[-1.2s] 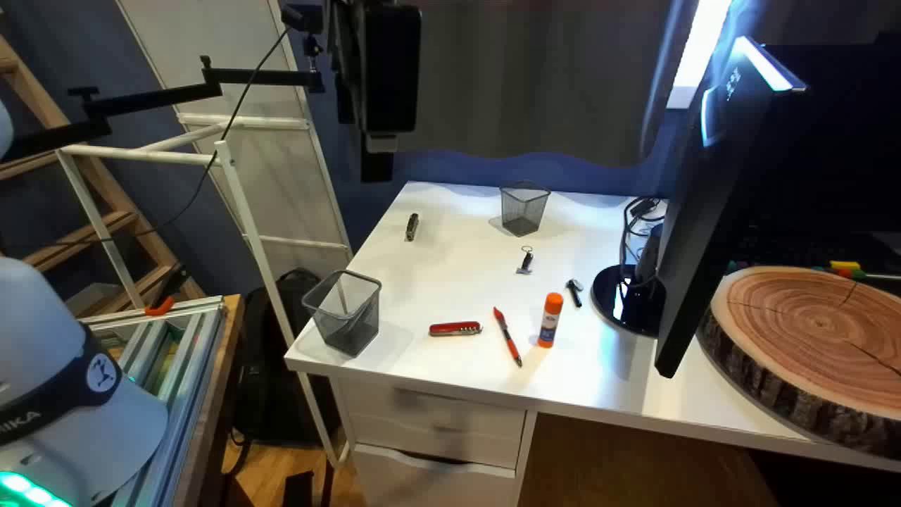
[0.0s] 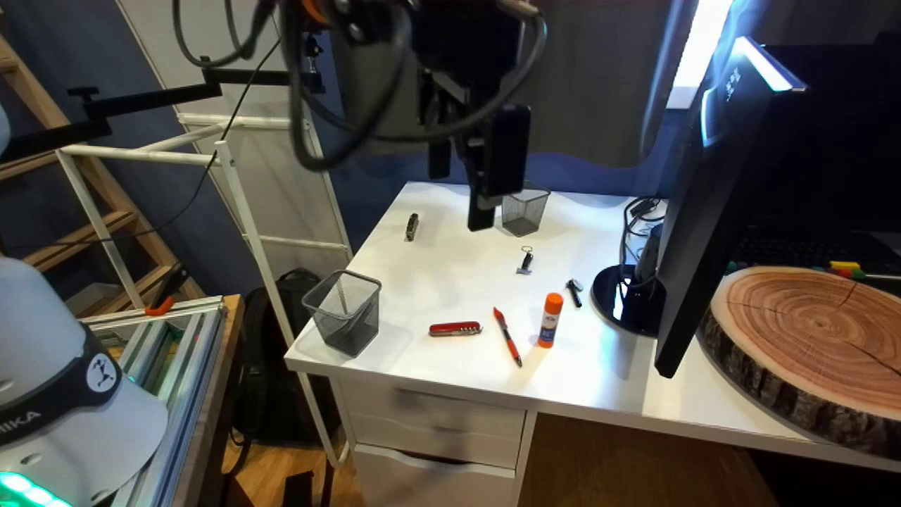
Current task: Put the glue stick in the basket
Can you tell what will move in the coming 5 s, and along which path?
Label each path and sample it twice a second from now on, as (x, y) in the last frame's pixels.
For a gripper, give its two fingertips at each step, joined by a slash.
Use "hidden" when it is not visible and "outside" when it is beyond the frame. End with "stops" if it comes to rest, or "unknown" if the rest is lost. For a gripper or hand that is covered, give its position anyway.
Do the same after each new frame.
gripper: (480, 229)/(443, 183) (488, 245)/(454, 210) (509, 260)/(476, 225) (535, 315)/(508, 280) (586, 343)/(558, 298) (583, 328)/(555, 286) (578, 321)/(550, 281) (566, 314)/(546, 289) (552, 313)/(544, 302) (567, 322)/(546, 295) (568, 311)/(560, 300)

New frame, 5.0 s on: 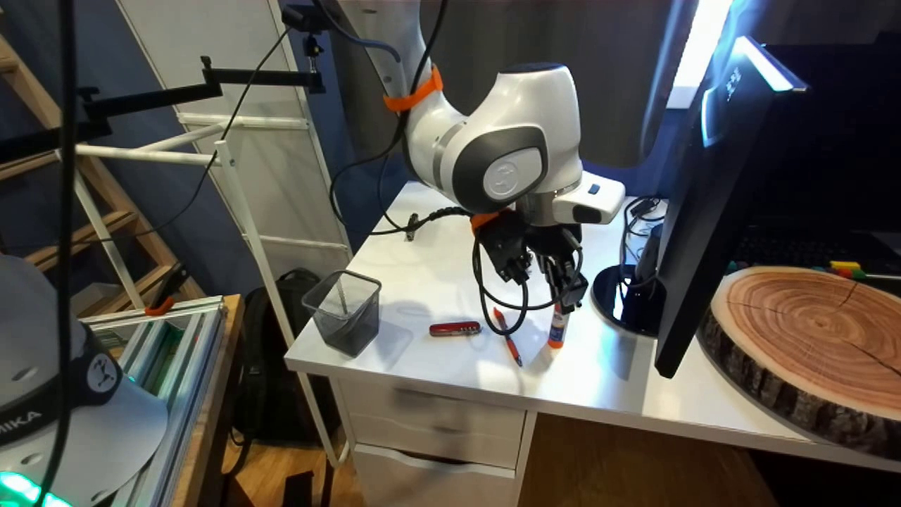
glue stick with orange cap: (559, 321) (560, 273) (552, 263) (541, 203) (530, 144) (526, 136) (528, 162) (546, 168) (541, 171) (517, 182) (521, 209)
gripper: (568, 311)/(560, 300) (567, 259)/(557, 249) (558, 254)/(549, 244) (543, 119)/(532, 113) (552, 95)/(541, 89) (514, 128)/(504, 123) (532, 149)/(523, 145) (555, 161)/(545, 156) (548, 162)/(538, 157) (526, 172)/(516, 167) (518, 170)/(498, 161)

